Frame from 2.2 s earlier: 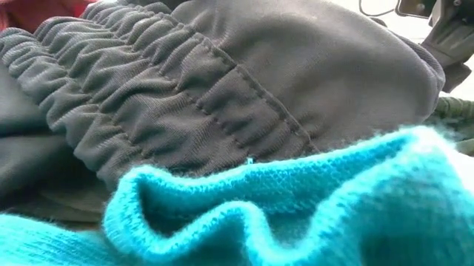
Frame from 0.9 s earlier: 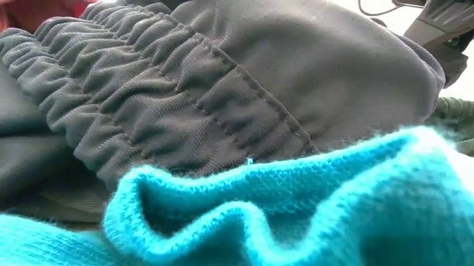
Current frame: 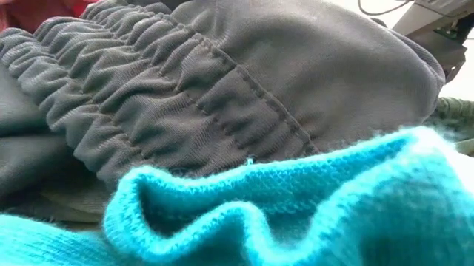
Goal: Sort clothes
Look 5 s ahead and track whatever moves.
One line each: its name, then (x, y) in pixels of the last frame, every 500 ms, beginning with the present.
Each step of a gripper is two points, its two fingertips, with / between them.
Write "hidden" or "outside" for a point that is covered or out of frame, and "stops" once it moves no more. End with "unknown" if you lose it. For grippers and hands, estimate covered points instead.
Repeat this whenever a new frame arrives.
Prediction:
red garment: (48, 26) (48, 26) (48, 26) (44, 18) (41, 11) hidden hidden hidden hidden hidden hidden
robot's left gripper: (127, 26)/(126, 12) (108, 75)/(108, 63) (103, 91)/(104, 79) (102, 77)/(102, 77) outside outside outside (241, 25)/(241, 25) (238, 72)/(243, 69) (227, 19)/(231, 12) outside
robot's right gripper: (385, 38)/(378, 65) (382, 30)/(376, 59) (382, 29)/(376, 59) (381, 26)/(375, 57) stops

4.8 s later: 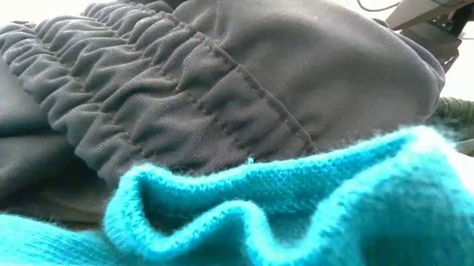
olive green garment: (448, 126) (448, 126) (448, 126) (448, 126) (448, 127) (448, 130) (431, 102) (386, 55) (326, 33) hidden hidden
robot's left gripper: outside (157, 10)/outside (142, 54)/(138, 45) (141, 57)/(137, 49) (143, 54)/(138, 47) (161, 26)/(158, 15) outside (175, 2)/outside (157, 69)/(152, 59) (154, 73)/(147, 64) (162, 59)/(156, 50)
robot's right gripper: (380, 27)/(372, 55) (387, 25)/(377, 54) (402, 38)/(402, 50) (416, 79)/(427, 85) (394, 133)/(417, 136) (398, 138)/(401, 138) (389, 83)/(390, 84) outside outside outside outside

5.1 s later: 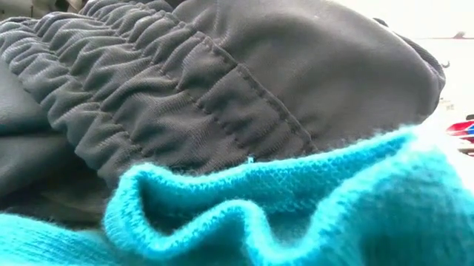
robot's left gripper: (164, 52)/(158, 43) (161, 46)/(155, 37) (159, 54)/(152, 46) (158, 57)/(152, 50) (159, 56)/(153, 49) (161, 48)/(155, 40) (155, 53)/(147, 43) (158, 59)/(151, 51) (183, 82)/(179, 76) (203, 19)/(203, 19) outside
robot's right gripper: outside (254, 87)/(255, 87) (272, 141)/(277, 142) (279, 108)/(289, 112) (299, 26)/(307, 33) (332, 25)/(337, 36) (365, 89)/(372, 95) (360, 116)/(366, 125) (362, 109)/(365, 119) (368, 130)/(371, 138) (367, 134)/(370, 143)

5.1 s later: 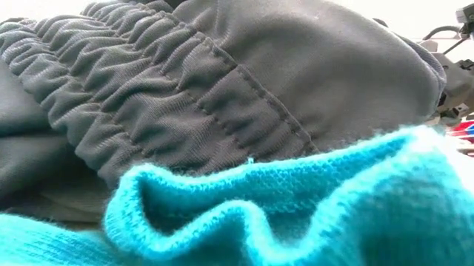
robot's left gripper: (203, 9)/(203, 8) (205, 35)/(204, 29) (190, 64)/(185, 49) (178, 80)/(172, 67) (198, 25)/(197, 25) (195, 6)/outside (184, 36)/(176, 17) (191, 54)/(191, 53) outside outside (216, 52)/(217, 52)

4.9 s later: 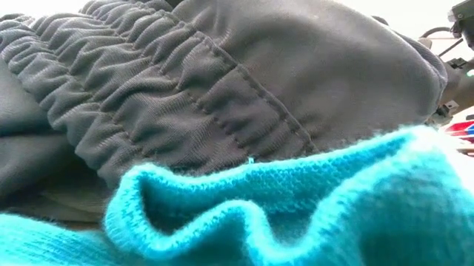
robot's left gripper: (211, 31)/(211, 31) (205, 95)/(209, 93) (217, 59)/(222, 55) (231, 15)/(232, 4) (253, 49)/(253, 40) (250, 126)/(250, 124) outside outside outside (233, 79)/(233, 79) (238, 103)/(239, 102)

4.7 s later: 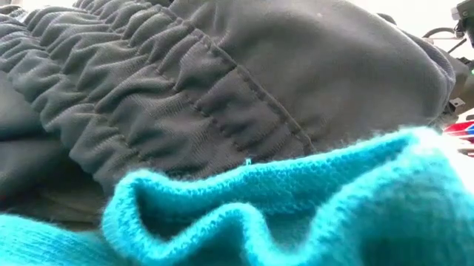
dark gray elastic-waist pants: (213, 110) (213, 110) (213, 110) (213, 110) (213, 110) (213, 110) (213, 110) (213, 110) (213, 110) (211, 105) (208, 86)
robot's left gripper: (235, 96)/(235, 96) (234, 109)/(234, 109) (225, 118)/(227, 117) (222, 102)/(227, 97) (206, 28)/(207, 20) (159, 38)/(157, 27) (134, 57)/(129, 46) (133, 64)/(128, 55) (126, 60)/(117, 48) stops
robot's right gripper: (364, 130)/(367, 141) (364, 129)/(367, 141) (364, 132)/(367, 142) (364, 132)/(368, 143) (367, 129)/(370, 144) (351, 94)/(352, 110) (324, 38)/(322, 52) (250, 26)/(253, 36) (207, 27)/(214, 43) (171, 88)/(187, 104) (193, 101)/(193, 101)

